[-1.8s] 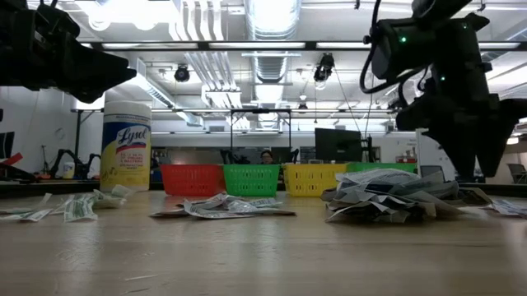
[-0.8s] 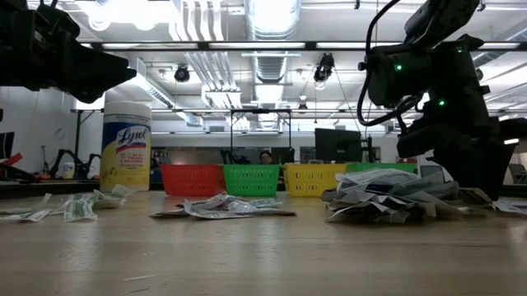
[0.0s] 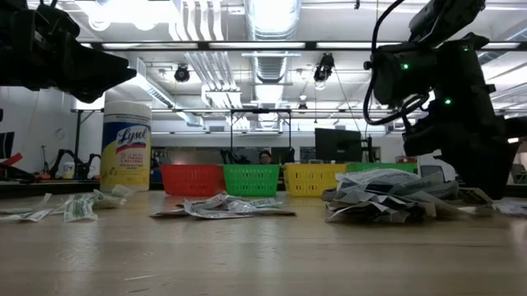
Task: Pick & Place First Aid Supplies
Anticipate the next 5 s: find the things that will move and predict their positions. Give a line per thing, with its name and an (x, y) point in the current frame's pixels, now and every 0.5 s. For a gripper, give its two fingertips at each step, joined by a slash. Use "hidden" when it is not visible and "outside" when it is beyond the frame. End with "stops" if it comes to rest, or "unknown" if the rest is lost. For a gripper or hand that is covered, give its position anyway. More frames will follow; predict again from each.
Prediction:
white printed bandage packet: (499, 204) (499, 204) (500, 204) (501, 203) (501, 203) (497, 203) (492, 183) (444, 107) (400, 22) hidden (358, 24)
robot's right gripper: (486, 203)/(497, 200) (501, 200)/(519, 196) (512, 221)/outside (512, 220)/(518, 220) (516, 215)/(516, 215) (502, 202)/(502, 202) (499, 182)/(499, 182) (458, 137)/(458, 137) (381, 22)/(381, 22) outside (361, 35)/(361, 35)

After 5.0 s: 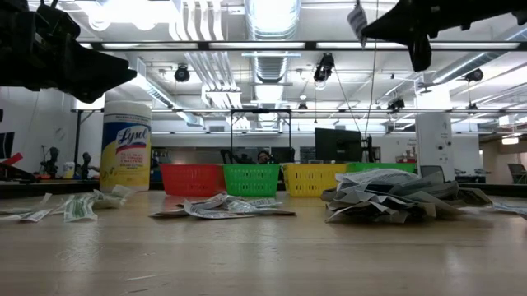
white printed bandage packet: (358, 24) (358, 49) (370, 55) (381, 61) (387, 71) (380, 101) (373, 135) hidden hidden hidden hidden
robot's right gripper: (361, 35)/(361, 35) (365, 53)/(365, 53) (381, 72)/(381, 72) (397, 61)/(398, 61) (392, 71)/(392, 71) (383, 100)/(383, 100) (375, 133)/(375, 133) (374, 164)/(374, 164) (372, 169)/(372, 169) (370, 169)/(375, 169) (378, 133)/(386, 135)

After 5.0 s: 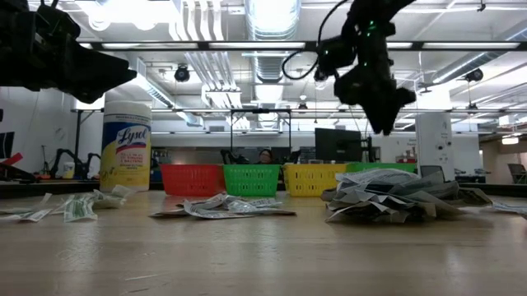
white flat bandage packet: (507, 209) (507, 209) (507, 209) (507, 209) (507, 209) (507, 209) (507, 209) (507, 210) (506, 210) (508, 207) (508, 189)
robot's right gripper: (378, 133)/(386, 135) (396, 91)/(403, 95) (432, 64)/(440, 72) (472, 78)/(483, 84) (481, 128)/(494, 133) (495, 176)/(510, 179) (487, 187)/(504, 189) (499, 215)/(514, 212) (507, 214)/(516, 212) (513, 212)/(516, 211) (511, 201)/(511, 201)

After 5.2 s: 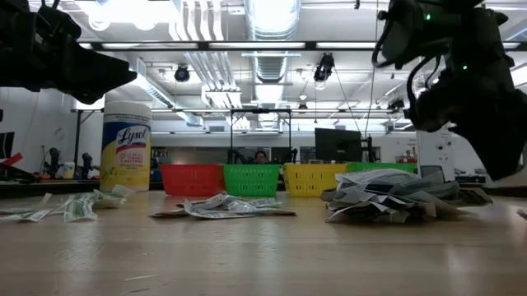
white flat bandage packet: (508, 178) (482, 77) (428, 0) hidden hidden hidden (410, 98) (393, 119) (376, 140) hidden hidden
robot's right gripper: (505, 185)/(505, 185) (461, 97)/(461, 98) outside outside outside (379, 24)/(379, 24) (388, 121)/(388, 121) (369, 129)/(369, 129) (368, 145)/(368, 145) (362, 168)/(362, 168) (355, 168)/(355, 168)

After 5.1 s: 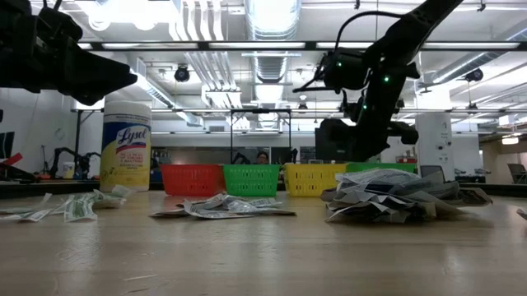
robot's right gripper: (356, 168)/(356, 168) (354, 166)/(363, 165) (373, 134)/(382, 132) (397, 104)/(398, 106) (490, 65)/(482, 73) (525, 93)/(515, 98) outside outside outside outside outside

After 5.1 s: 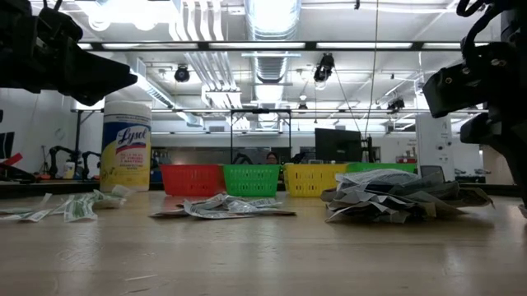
small bandage packet: (525, 213) hidden hidden (483, 17) hidden hidden hidden (383, 3) (357, 58) (332, 105) (312, 120)
robot's right gripper: outside outside outside outside outside outside outside (383, 15)/(383, 15) (364, 66)/(364, 66) (336, 105)/(336, 105) (316, 126)/(316, 126)

